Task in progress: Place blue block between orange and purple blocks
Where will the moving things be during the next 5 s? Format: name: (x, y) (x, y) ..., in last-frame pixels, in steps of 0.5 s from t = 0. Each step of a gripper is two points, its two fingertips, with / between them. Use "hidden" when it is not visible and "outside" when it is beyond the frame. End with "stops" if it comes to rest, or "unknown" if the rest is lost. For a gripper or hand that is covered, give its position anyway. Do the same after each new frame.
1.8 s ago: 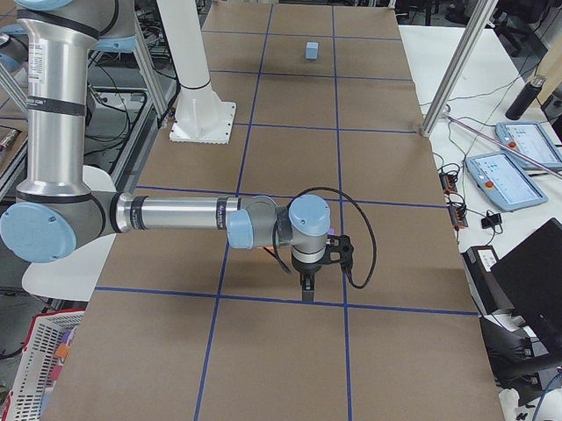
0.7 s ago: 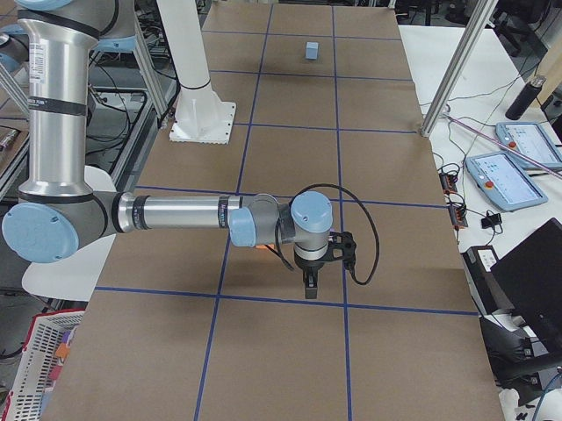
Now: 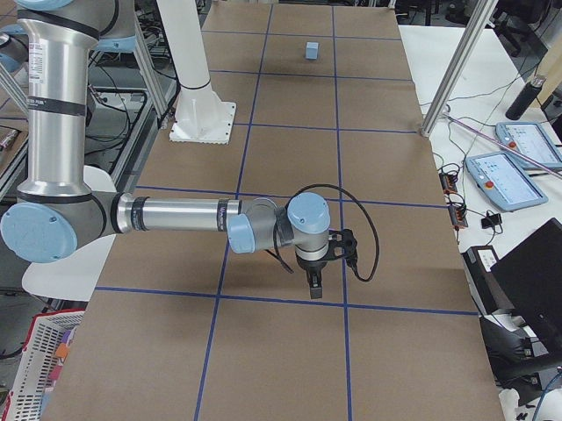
light blue block: (312, 51) (312, 51) (312, 51) (312, 51) (312, 51) (312, 51) (315, 51) (323, 59) (320, 91) (317, 113) (313, 119)
robot's left gripper: outside/(325, 1) (325, 15)/(321, 20) (319, 32)/(316, 39) (316, 40)/(313, 48) (314, 42)/(312, 51) (311, 47)/(309, 55) (313, 49)/(311, 55) (325, 54)/(324, 60) (321, 84)/(320, 91) (315, 113)/(315, 120) (310, 114)/(310, 124)

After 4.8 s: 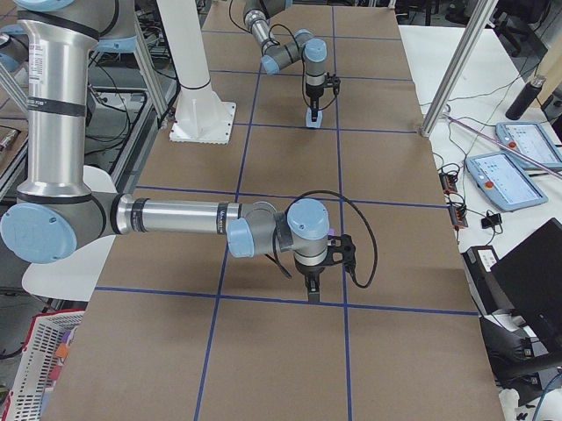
robot's left gripper: (312, 114)/(312, 123) (312, 108)/(311, 120) (325, 73)/(322, 83) (337, 29)/(332, 39) outside/(326, 11) outside outside stops
robot's right gripper: (310, 266)/(314, 296) (312, 264)/(316, 294) (333, 251)/(342, 279) (350, 227)/(360, 255) (353, 172)/(364, 197) (350, 121)/(356, 143) (329, 101)/(330, 117) (323, 98)/(322, 110) (318, 106)/(318, 118) (315, 110)/(315, 122) (312, 113)/(311, 124)

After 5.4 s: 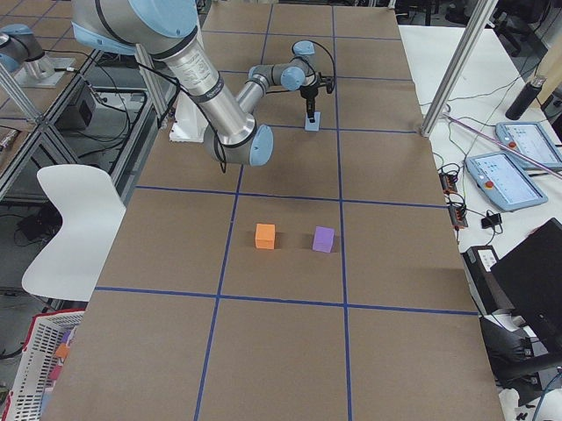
light blue block: (312, 121) (326, 124) (330, 146) (321, 176) (310, 205) (304, 219) (299, 231) (298, 234) (297, 238) stops
robot's right gripper: (313, 114)/(312, 123) (325, 117)/(325, 125) (331, 138)/(332, 147) (324, 169)/(325, 178) (310, 197)/(312, 207) (300, 215)/(301, 226) (299, 223)/(299, 233) (301, 223)/(302, 235) (302, 213)/(304, 233) (311, 213)/(315, 235) (315, 257)/(324, 285)

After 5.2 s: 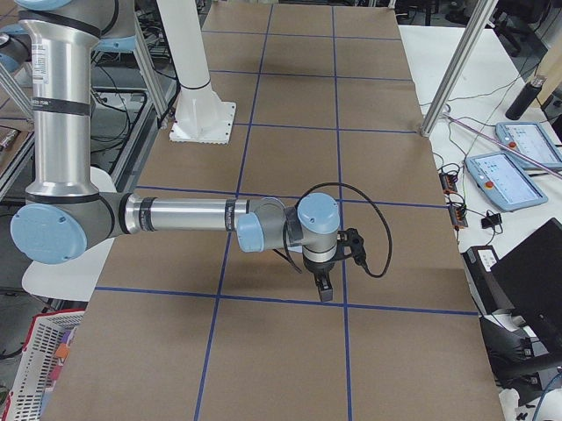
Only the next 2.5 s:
robot's right gripper: (315, 266)/(323, 295) (307, 277)/(312, 308) (302, 284)/(305, 315) (304, 283)/(308, 314) (304, 283)/(307, 314) (297, 290)/(300, 322)

